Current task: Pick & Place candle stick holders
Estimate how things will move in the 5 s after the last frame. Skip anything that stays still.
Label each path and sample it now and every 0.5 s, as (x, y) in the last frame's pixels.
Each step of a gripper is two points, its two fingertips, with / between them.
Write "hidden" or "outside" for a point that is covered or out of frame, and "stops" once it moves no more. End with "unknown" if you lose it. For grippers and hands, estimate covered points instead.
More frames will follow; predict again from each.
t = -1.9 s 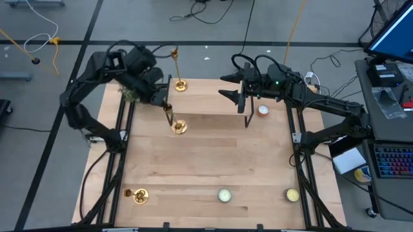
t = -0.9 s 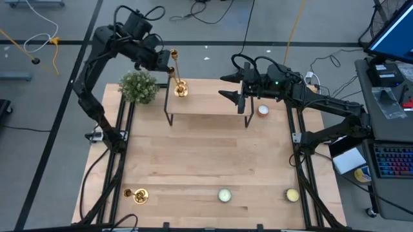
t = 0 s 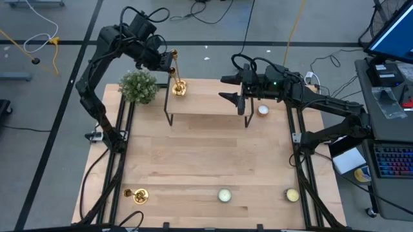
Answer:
short gold candlestick holder: (176, 82) (176, 83) (177, 84) (179, 87) (179, 87) (175, 93) stops
robot's left gripper: (170, 71)/(170, 71) (170, 71)/(170, 71) (171, 72)/(171, 72) (172, 75)/(172, 75) (172, 75)/(172, 75) (169, 80)/(169, 80) (166, 79)/(166, 79) (165, 78)/(165, 78) (166, 77)/(166, 77) stops

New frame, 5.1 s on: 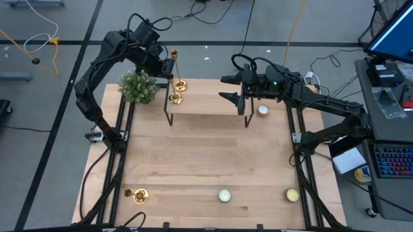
robot's left gripper: (168, 77)/(170, 77) (165, 76)/(170, 76) (163, 73)/(168, 72) (149, 86)/(154, 85) (149, 117)/(151, 120) (134, 168)/(138, 174) (123, 178)/(127, 186) (122, 180)/(126, 188) stops

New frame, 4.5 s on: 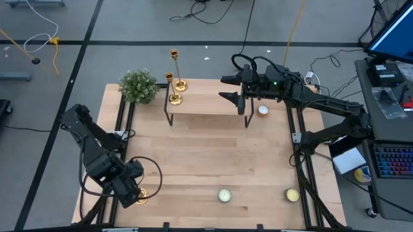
medium gold candlestick holder: (136, 195) (136, 195) (136, 195) (136, 195) (136, 195) (136, 195) (137, 195) (140, 188) (166, 164) (196, 136) (204, 107)
robot's left gripper: (121, 184)/(126, 192) (122, 183)/(126, 191) (121, 183)/(126, 191) (122, 184)/(127, 192) (123, 183)/(127, 191) (123, 188)/(127, 195) (127, 192)/(127, 192) (132, 184)/(132, 185) (156, 158)/(156, 158) (186, 130)/(186, 131) (190, 103)/(190, 103)
robot's right gripper: (218, 92)/(220, 81) (218, 92)/(220, 81) (218, 92)/(220, 81) (218, 92)/(220, 81) (218, 92)/(220, 81) (218, 92)/(220, 81) (218, 92)/(220, 81) (218, 92)/(220, 81) (220, 90)/(223, 78) (226, 89)/(230, 79) (232, 83)/(236, 73)

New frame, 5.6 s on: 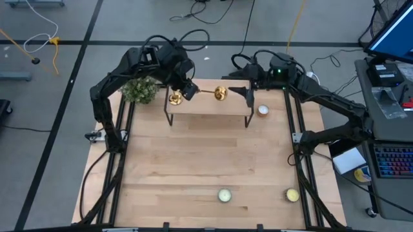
medium gold candlestick holder: (210, 92) (213, 95) (212, 97) (212, 99) (212, 100) (212, 101) (212, 101) (212, 101) (212, 101) (212, 100) (212, 97)
robot's left gripper: (195, 90)/(195, 90) (197, 92)/(197, 92) (197, 95)/(197, 96) (197, 97)/(198, 97) (198, 99)/(198, 99) (198, 99)/(198, 99) (198, 100)/(198, 100) (198, 99)/(199, 100) (198, 98)/(199, 100) (197, 95)/(199, 98) (192, 92)/(194, 94)
robot's right gripper: (227, 87)/(229, 75) (214, 92)/(216, 79) (203, 101)/(204, 87) (201, 103)/(201, 90) (197, 105)/(197, 94) (196, 102)/(196, 95) (196, 101)/(196, 96) (195, 101)/(196, 97) (195, 101)/(195, 96) (196, 99)/(196, 94) (197, 94)/(198, 89)

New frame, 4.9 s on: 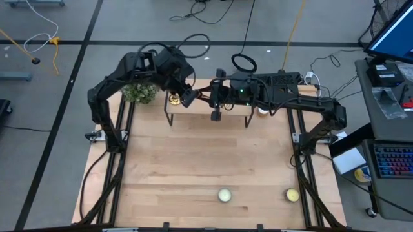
medium gold candlestick holder: (212, 98) (206, 93) (196, 88) (192, 82) (192, 82) (191, 82) (191, 82) (190, 84) stops
robot's left gripper: (194, 93)/(196, 96) (177, 85)/(179, 87) (164, 90)/(166, 93) (164, 98)/(166, 101) stops
robot's right gripper: (197, 94)/(198, 90) (195, 85)/(196, 80) (185, 72)/(186, 68) (186, 65)/(188, 62) (190, 66)/(191, 63) (188, 66)/(190, 63) (187, 68)/(189, 65) (186, 70)/(188, 67) (185, 71)/(188, 67) (185, 73)/(188, 67) (184, 75)/(188, 67)

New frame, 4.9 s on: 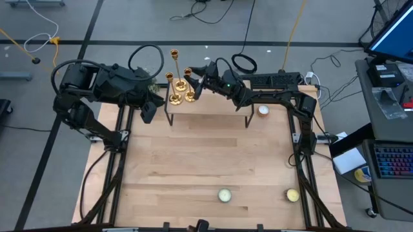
robot's left gripper: (164, 99)/(166, 102) (164, 99)/(166, 102) (164, 99)/(166, 102) (164, 99)/(166, 102) (164, 99)/(166, 102) (165, 96)/(167, 100) (174, 95)/(176, 99) (177, 97)/(180, 101) stops
robot's right gripper: (184, 74)/(188, 67) (183, 77)/(189, 68) (183, 80)/(189, 70) (183, 80)/(189, 69) (193, 87)/(199, 75) (234, 96)/(241, 84) (266, 110)/(276, 102) (269, 110)/(280, 103) (272, 112)/(283, 106) (266, 112)/(276, 105) (264, 112)/(274, 102)

